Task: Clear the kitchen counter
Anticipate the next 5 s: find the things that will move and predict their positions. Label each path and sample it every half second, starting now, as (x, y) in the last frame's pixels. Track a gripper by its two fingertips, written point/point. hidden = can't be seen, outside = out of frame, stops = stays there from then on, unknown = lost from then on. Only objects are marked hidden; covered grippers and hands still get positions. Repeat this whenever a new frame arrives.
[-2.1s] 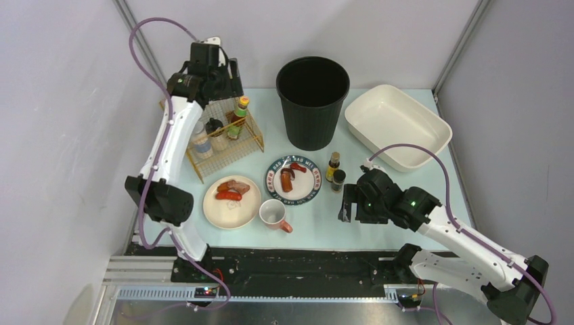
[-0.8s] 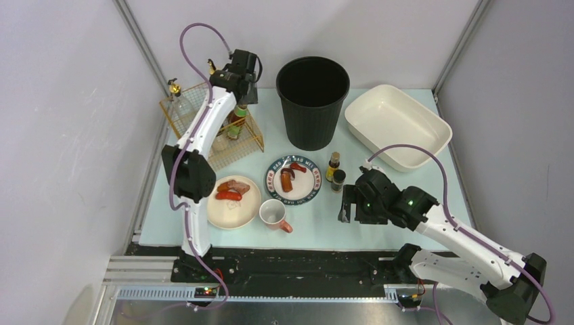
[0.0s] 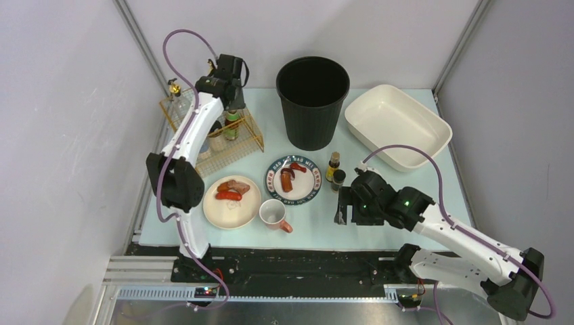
small yellow-labelled bottle: (333, 167) (333, 167) (333, 167) (333, 167) (333, 167) (333, 167) (333, 167) (333, 167) (333, 167) (330, 165) (322, 157)
robot's left gripper: (229, 107)/(237, 106) (216, 115)/(230, 113) (204, 116)/(231, 113) (203, 119)/(232, 116) (238, 152)/(266, 157) (282, 161)/(308, 168) (323, 151)/(349, 157) (327, 154)/(352, 159) (330, 158)/(343, 161) (333, 157)/(337, 158) (321, 146)/(326, 148)
robot's right gripper: (336, 219)/(360, 220) (334, 221)/(358, 221) (334, 221)/(358, 222) (337, 222)/(361, 222) (343, 217)/(368, 217) (353, 198)/(379, 199) (364, 205)/(391, 206) (364, 210)/(390, 211) stops

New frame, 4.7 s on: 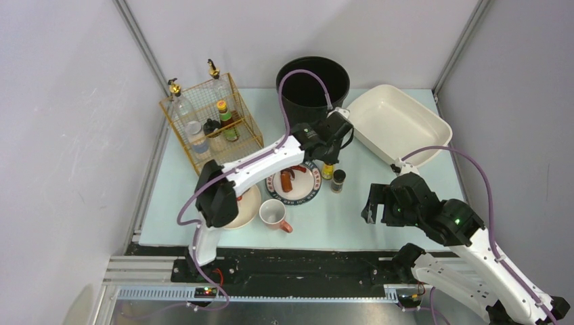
small yellow-labelled bottle: (329, 164) (311, 151) (261, 138) (223, 137) (205, 146) (204, 155) (204, 157) (203, 155) (203, 155) hidden (203, 155)
robot's left gripper: (329, 156)/(334, 157) (310, 141)/(316, 143) (258, 130)/(264, 130) (216, 125)/(222, 124) (201, 136)/(206, 134) (198, 146)/(203, 144) (193, 150)/(212, 143) (197, 143)/(222, 133) (231, 141)/(258, 139) (280, 144)/(306, 151) (319, 157)/(343, 169)
robot's right gripper: (363, 213)/(389, 215) (359, 212)/(385, 213) (356, 212)/(381, 213) (350, 214)/(375, 214) (348, 214)/(373, 215) (348, 215)/(373, 215) (348, 215)/(373, 216) (349, 215)/(374, 216) (351, 214)/(376, 216) (361, 211)/(386, 216) (366, 212)/(392, 218)

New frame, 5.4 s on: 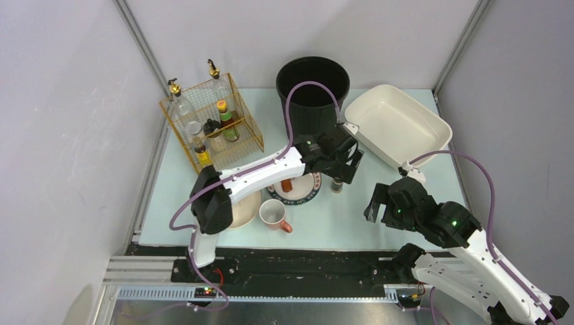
black-capped spice shaker: (338, 180) (338, 180) (338, 180) (338, 180) (338, 180) (338, 180) (336, 180) hidden hidden (231, 127) (232, 135)
robot's left gripper: (325, 166)/(350, 177) (327, 170)/(350, 180) (333, 174)/(348, 180) (338, 173)/(348, 177) (333, 173)/(348, 179) (333, 173)/(347, 178) (334, 174)/(344, 178) (326, 159)/(337, 163) (283, 125)/(296, 127) (229, 120)/(241, 118) (226, 130)/(237, 128)

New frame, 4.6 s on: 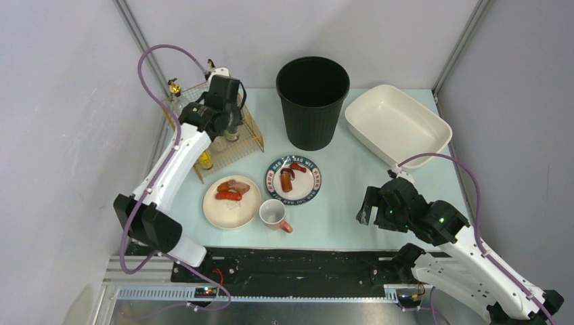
black-capped spice shaker: (231, 127) (232, 138) (233, 144) (232, 144) (232, 144) hidden hidden hidden (232, 144) stops
robot's left gripper: (223, 120)/(235, 118) (227, 133)/(238, 132) (228, 142)/(238, 140) (225, 141)/(241, 138) (220, 144)/(244, 139) (223, 143)/(249, 139) (217, 160)/(243, 158) (216, 165)/(241, 165) stops
robot's right gripper: (358, 217)/(383, 221) (358, 217)/(383, 221) (358, 218)/(383, 223) (359, 219)/(384, 223) (357, 218)/(382, 223) (349, 214)/(373, 218) (333, 199)/(356, 202) (316, 189)/(339, 194) (315, 182)/(332, 190) (311, 183)/(321, 191) (307, 187)/(309, 189)

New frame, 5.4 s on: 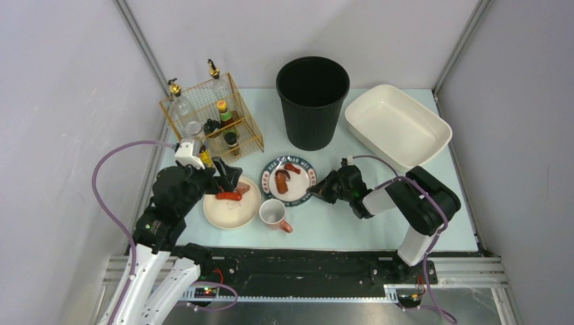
green-rimmed white plate: (289, 180) (302, 185) (327, 172) (335, 167) (335, 143) (339, 102) (337, 71) (330, 62) (321, 70) (323, 49) (396, 41)
orange-brown meat chunk: (282, 183) (295, 188) (318, 174) (326, 169) (326, 147) (329, 104) (324, 77) (312, 76) (306, 93) hidden hidden
small red meat piece: (292, 168) (306, 172) (331, 157) (340, 153) (338, 129) (342, 88) (337, 64) (321, 65) (307, 89) hidden hidden
dark curved food scrap: (283, 173) (297, 179) (321, 163) (329, 158) (328, 134) (331, 93) (327, 67) (312, 66) hidden hidden hidden
robot's right gripper: (308, 190)/(308, 190) (323, 193)/(323, 193) (347, 184)/(347, 184) (359, 178)/(359, 178) (362, 158)/(362, 158) (365, 118)/(365, 118) (364, 63)/(364, 63) (351, 68)/(351, 68) (341, 71)/(341, 71) (346, 55)/(346, 55) (421, 43)/(421, 43)

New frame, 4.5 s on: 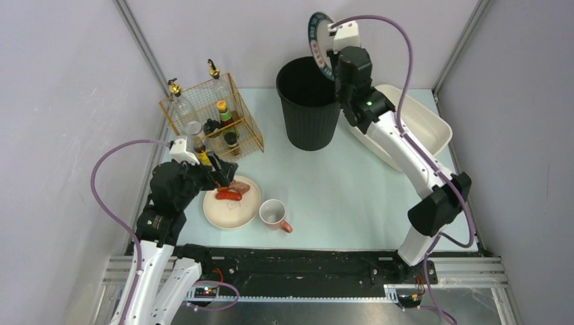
green-rimmed white plate: (324, 47) (404, 41) (418, 84) (402, 112) (392, 121) (385, 121) stops
robot's left gripper: (213, 167)/(236, 164) (213, 167)/(236, 164) (213, 167)/(236, 164) (214, 168)/(236, 165) (213, 168)/(236, 164) (213, 168)/(235, 164) (213, 168)/(235, 164) (213, 167)/(235, 164) (207, 170)/(230, 163) (202, 170)/(225, 162) (201, 170)/(225, 163)
robot's right gripper: (349, 52)/(349, 52) (426, 46)/(426, 46) (434, 100)/(434, 100) (416, 123)/(416, 123) (406, 132)/(406, 132) (395, 137)/(398, 141) (388, 133)/(394, 141) (396, 121)/(407, 130) (347, 118)/(363, 122) (285, 162)/(298, 160) (262, 190)/(274, 187)

